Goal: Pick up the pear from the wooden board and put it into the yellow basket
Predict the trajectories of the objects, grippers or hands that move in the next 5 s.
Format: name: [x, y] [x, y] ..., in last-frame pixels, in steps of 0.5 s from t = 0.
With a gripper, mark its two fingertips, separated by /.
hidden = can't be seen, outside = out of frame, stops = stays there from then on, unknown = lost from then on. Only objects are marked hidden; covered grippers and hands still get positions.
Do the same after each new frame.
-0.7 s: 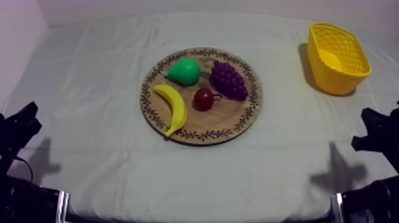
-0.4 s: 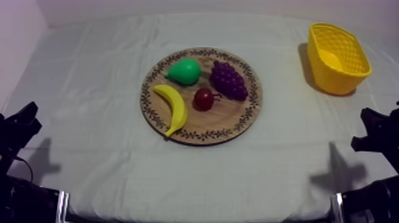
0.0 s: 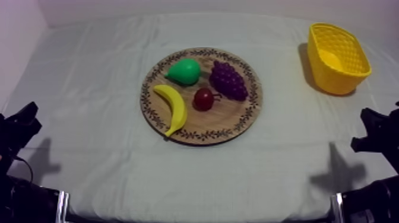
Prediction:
robot's right gripper: [363, 115]/[363, 115] [373, 93]/[373, 93] [383, 32]/[384, 32] outside outside outside [224, 14]/outside [201, 44]/[219, 16] [187, 68]/[203, 42] [180, 81]/[196, 56] [182, 82]/[198, 58]

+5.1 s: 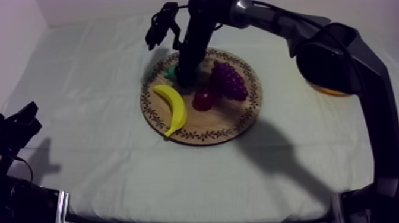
green toy pear: [184, 72] [192, 60] [206, 46] [274, 24] [325, 20] [340, 48] [330, 64] [326, 62] [324, 59] stops
robot's right gripper: [182, 82]/[197, 60] [186, 79]/[198, 63] [208, 63]/[221, 46] [264, 30]/[283, 19] [317, 30]/[338, 29] [324, 46]/[346, 50] [329, 40]/[357, 47] [369, 26]/[393, 36] [390, 55]/outside [384, 99]/[384, 99] [368, 117]/[368, 117]

